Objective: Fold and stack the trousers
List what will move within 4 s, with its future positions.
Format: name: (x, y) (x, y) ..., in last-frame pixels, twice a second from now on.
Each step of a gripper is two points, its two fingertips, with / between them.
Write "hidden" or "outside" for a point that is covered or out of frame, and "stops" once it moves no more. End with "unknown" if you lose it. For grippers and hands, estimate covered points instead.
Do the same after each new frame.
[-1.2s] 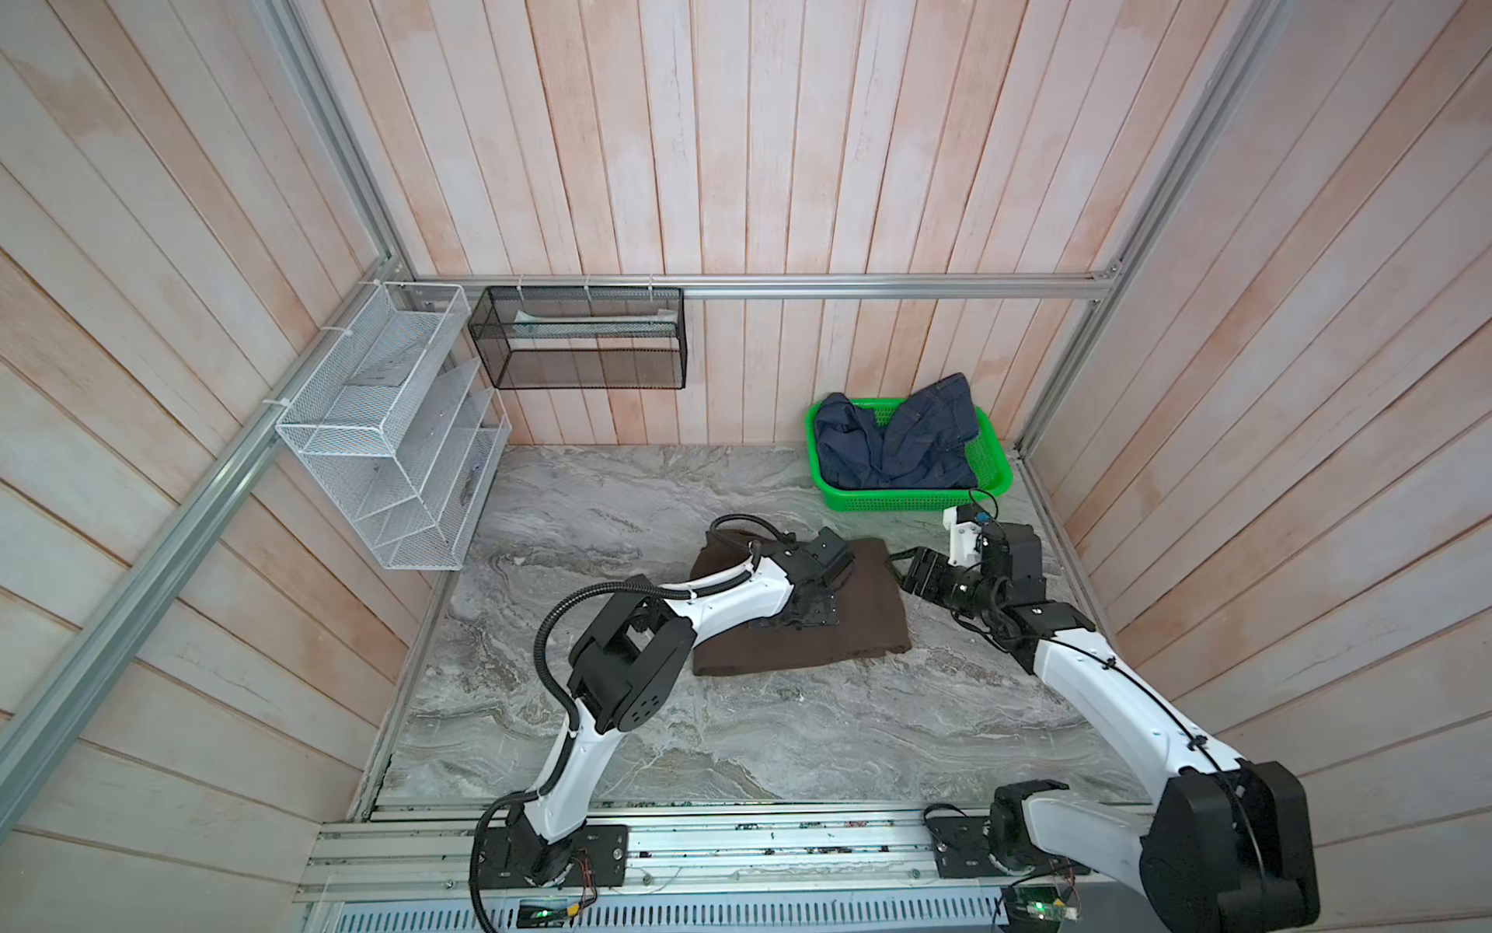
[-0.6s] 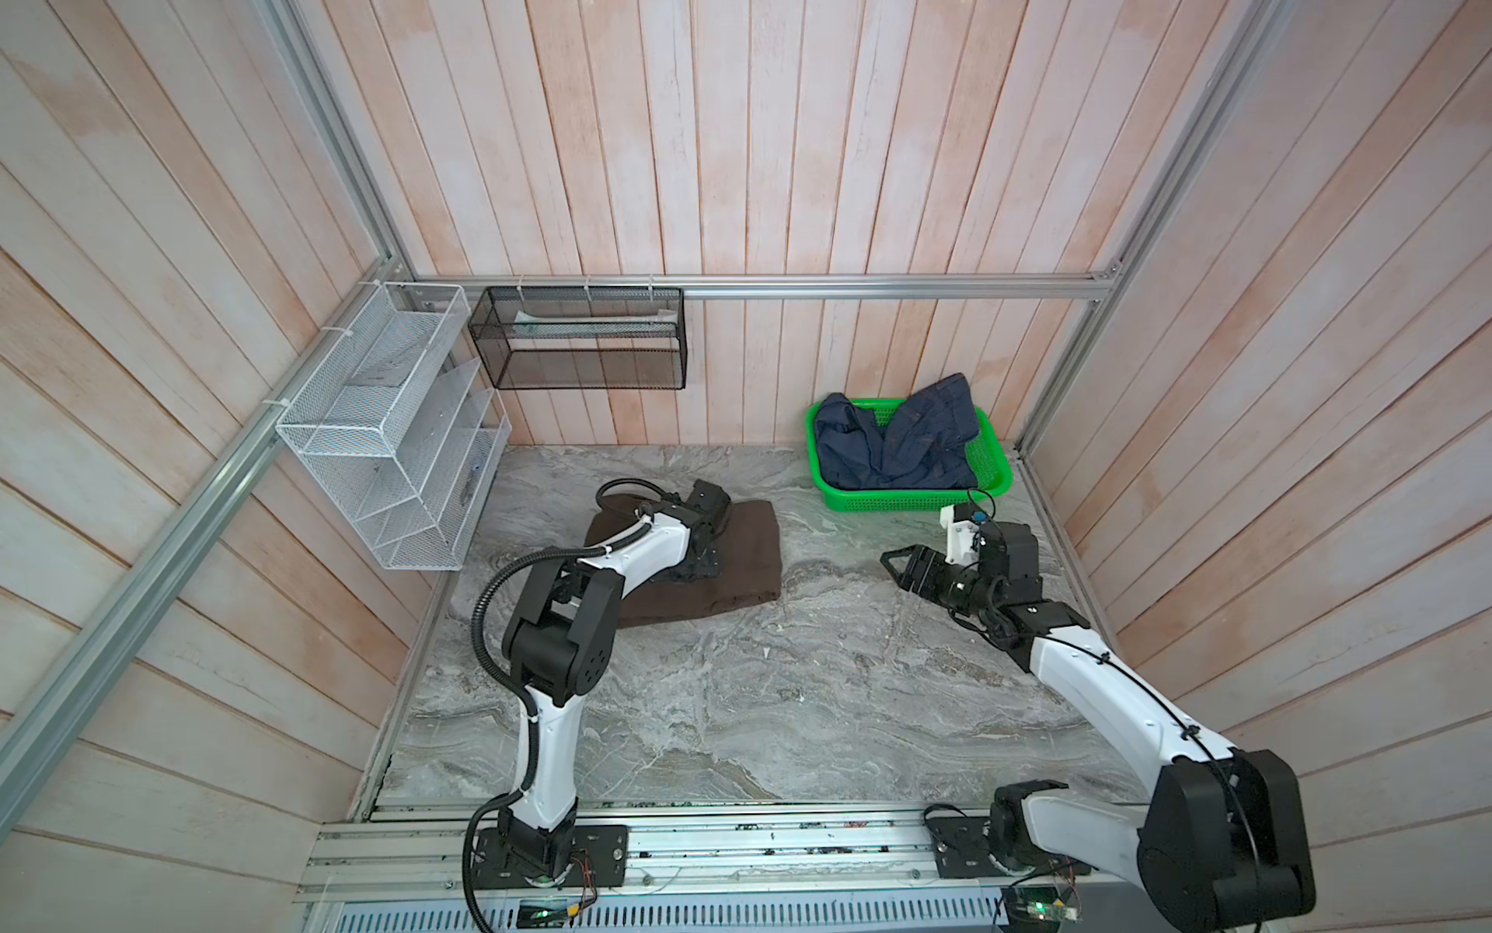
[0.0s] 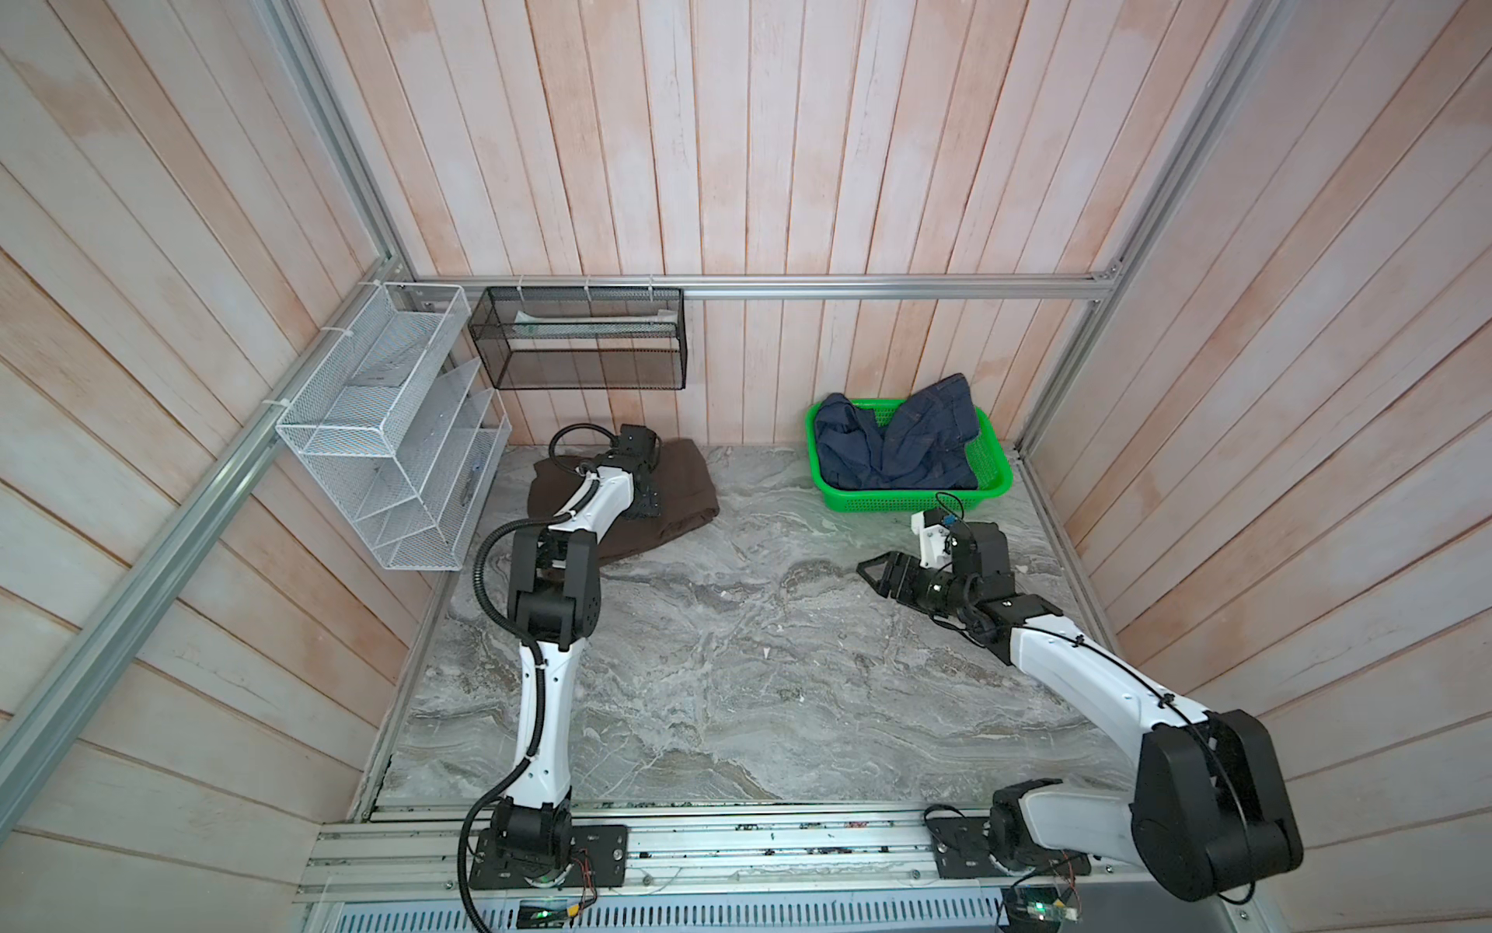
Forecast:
robot's left gripper: (593, 508)/(640, 506) (586, 510)/(640, 505) (567, 607)/(618, 588) (547, 561)/(594, 542) (554, 540)/(608, 520) (524, 591)/(580, 567) (516, 598)/(571, 574) (522, 587)/(577, 569) (535, 574)/(591, 563)
robot's right gripper: (859, 567)/(882, 577) (850, 561)/(873, 571) (841, 564)/(865, 573) (843, 566)/(867, 575) (863, 549)/(894, 555) (939, 547)/(995, 560) (989, 571)/(1046, 594) (972, 564)/(1029, 579) (968, 563)/(1025, 576)

